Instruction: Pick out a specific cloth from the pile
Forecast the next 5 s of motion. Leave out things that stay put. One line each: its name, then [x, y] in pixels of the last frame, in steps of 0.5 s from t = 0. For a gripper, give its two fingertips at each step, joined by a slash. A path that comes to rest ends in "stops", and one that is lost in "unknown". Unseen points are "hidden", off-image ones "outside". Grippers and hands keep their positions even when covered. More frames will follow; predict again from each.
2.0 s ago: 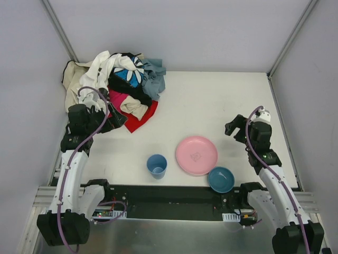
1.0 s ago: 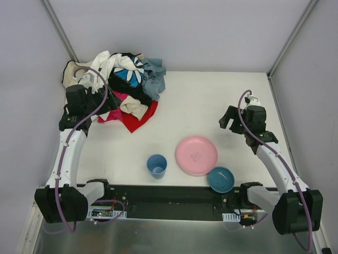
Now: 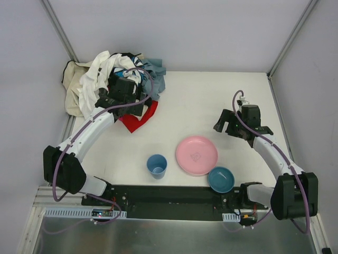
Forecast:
grey-blue cloth: [153, 78] [153, 78] [153, 78] [153, 78] [153, 78] [153, 78] [153, 78] [153, 78] [152, 77] [150, 74] [139, 67]
cream cloth: [134, 107] [134, 107] [134, 107] [134, 107] [134, 107] [134, 107] [134, 107] [135, 107] [135, 104] [134, 99] [115, 86]
magenta cloth: [114, 106] [114, 106] [114, 106] [114, 106] [114, 106] [114, 106] [115, 106] [116, 106] [116, 105] [117, 101] [101, 96]
black cloth with blue daisy print: [129, 77] [129, 77] [129, 77] [129, 77] [129, 77] [129, 77] [129, 77] [129, 76] [129, 73] [130, 68] [112, 51]
white cloth: [99, 78] [99, 78] [99, 78] [99, 78] [99, 78] [99, 78] [99, 78] [99, 78] [98, 78] [95, 77] [86, 88]
robot's left gripper: [118, 106]/[137, 110] [125, 96]/[143, 100] [134, 97]/[151, 98] [137, 100]/[154, 98] [131, 109]/[148, 104] [134, 107]/[151, 102] [139, 99]/[155, 95] [141, 98]/[149, 96] [144, 96]/[144, 96] [140, 80]/[140, 80] [106, 55]/[106, 55]

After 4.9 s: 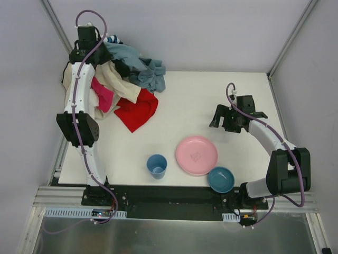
grey-blue cloth: [139, 67] [138, 71] [139, 76] [142, 78] [142, 79] [141, 80] [141, 80] [141, 80] [143, 79] [144, 76] [138, 69]
cream cloth: [116, 85] [110, 94] [115, 101] [119, 105] [119, 107] [121, 109] [122, 109] [123, 109] [124, 106] [122, 99] [109, 87]
magenta cloth: [102, 95] [96, 102] [98, 110] [96, 110] [94, 109] [94, 110] [94, 108] [94, 107] [96, 105] [98, 104] [93, 102]
black cloth with blue daisy print: [112, 51] [109, 54] [106, 61] [108, 63] [109, 63] [107, 63] [106, 64] [106, 64] [106, 63] [107, 60] [108, 51]
white cloth: [87, 88] [80, 90] [78, 89] [77, 88] [77, 88] [76, 90] [76, 91] [76, 91] [76, 90] [76, 89] hidden
robot's left gripper: [111, 57]/[112, 56] [91, 63]/[92, 62] [101, 85]/[101, 85] [105, 94]/[109, 92] [101, 94]/[117, 86] [107, 105]/[122, 96] [118, 120]/[131, 109] [122, 110]/[135, 100] [127, 99]/[136, 92] [132, 91]/[132, 91] [110, 66]/[110, 65]

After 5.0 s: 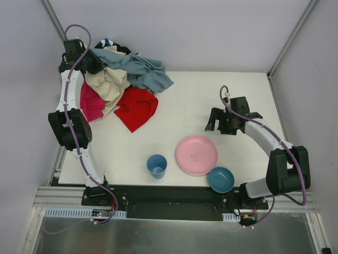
grey-blue cloth: [137, 69] [132, 74] [133, 79] stops
cream cloth: [108, 86] [105, 95] [105, 106] [103, 108] stops
magenta cloth: [92, 102] [90, 110] [90, 114] stops
black cloth with blue daisy print: [108, 50] [105, 52] [104, 58] stops
robot's left gripper: [106, 65]/[106, 65] [92, 85]/[92, 84] [100, 105]/[100, 105] [96, 106]/[109, 97] [101, 108]/[114, 98] [101, 107]/[114, 97] [102, 107]/[114, 97] stops
robot's right gripper: [206, 129]/[221, 129] [206, 130]/[221, 129] [201, 126]/[216, 125] [187, 120]/[202, 118] [177, 116]/[191, 116] [166, 109]/[179, 112] [156, 105]/[167, 111] [144, 102]/[154, 110] [133, 100]/[142, 108] [128, 102]/[133, 108] [131, 107]/[131, 107]

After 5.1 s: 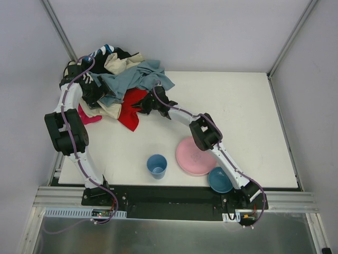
red cloth: [133, 106] [138, 106] [143, 106] [149, 112] [152, 115] [152, 116] [153, 116] [153, 117] [158, 116] [165, 112] [177, 105]
grey-blue cloth: [132, 81] [134, 83] [135, 85] [140, 89] [144, 92] [145, 92] [145, 92] [145, 91] [143, 90] [140, 90] [136, 90]
cream cloth: [103, 108] [106, 110] [109, 111] [114, 114] [117, 116] [118, 117] [119, 117] [119, 117] [119, 117] [117, 117] [113, 118]
magenta cloth: [89, 115] [93, 118] [97, 121] [103, 124] [107, 127] [107, 127] [108, 127] [109, 128] [109, 131] [108, 134] [102, 135]
black cloth with blue daisy print: [105, 58] [109, 60] [113, 61] [120, 66] [121, 68] [121, 69] [119, 70] [116, 70] [111, 71] [106, 72] [101, 75]
white cloth: [73, 99] [75, 104] [80, 109] [85, 114] [88, 116] [90, 116] [92, 114] [92, 114] hidden hidden hidden
beige cloth with black trim: [76, 78] [77, 80] [78, 83] [80, 88] [81, 91] [81, 93] [81, 94] [81, 94] [80, 96] [79, 98] [78, 100]
robot's left gripper: [104, 105]/[115, 95] [104, 105]/[116, 95] [105, 106]/[116, 95] [99, 102]/[112, 92] [104, 97]/[115, 89] [147, 93]/[147, 93] [159, 104]/[159, 104] [151, 103]/[151, 103] [141, 101]/[141, 101] [134, 103]/[134, 103] [128, 106]/[128, 106]
robot's right gripper: [132, 107]/[132, 108] [138, 106]/[139, 107] [143, 104]/[143, 104] [150, 113]/[151, 113] [154, 118]/[155, 118] [155, 119]/[156, 119] [156, 119]/[156, 119] [157, 119]/[157, 119] [161, 119]/[161, 119] [173, 116]/[174, 116] [188, 110]/[189, 110]

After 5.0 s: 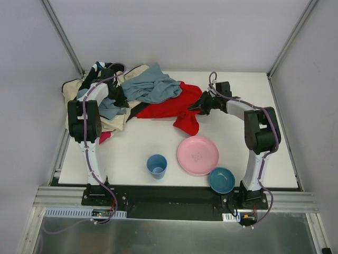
red cloth: [177, 105] [191, 101] [210, 96] [228, 93] [233, 94] [239, 94] [241, 97] [238, 106] [237, 110] stops
magenta cloth: [101, 135] [99, 136] [98, 137] [97, 138] stops
robot's left gripper: [128, 107]/[128, 107] [127, 107]/[127, 107] [126, 102]/[126, 102] [131, 97]/[138, 93] [134, 91]/[146, 84] [135, 89]/[146, 83] [134, 94]/[146, 87] [134, 99]/[146, 93] [133, 105]/[145, 99] [132, 109]/[144, 104] [124, 115]/[139, 112]
robot's right gripper: [189, 110]/[190, 110] [205, 104]/[206, 104] [223, 95]/[224, 96] [240, 93]/[240, 93] [248, 95]/[248, 96] [253, 93]/[254, 94] [256, 97]/[257, 98] [247, 126]/[248, 127] [243, 127]/[252, 136] [246, 121]/[258, 131] [229, 118]/[245, 123]

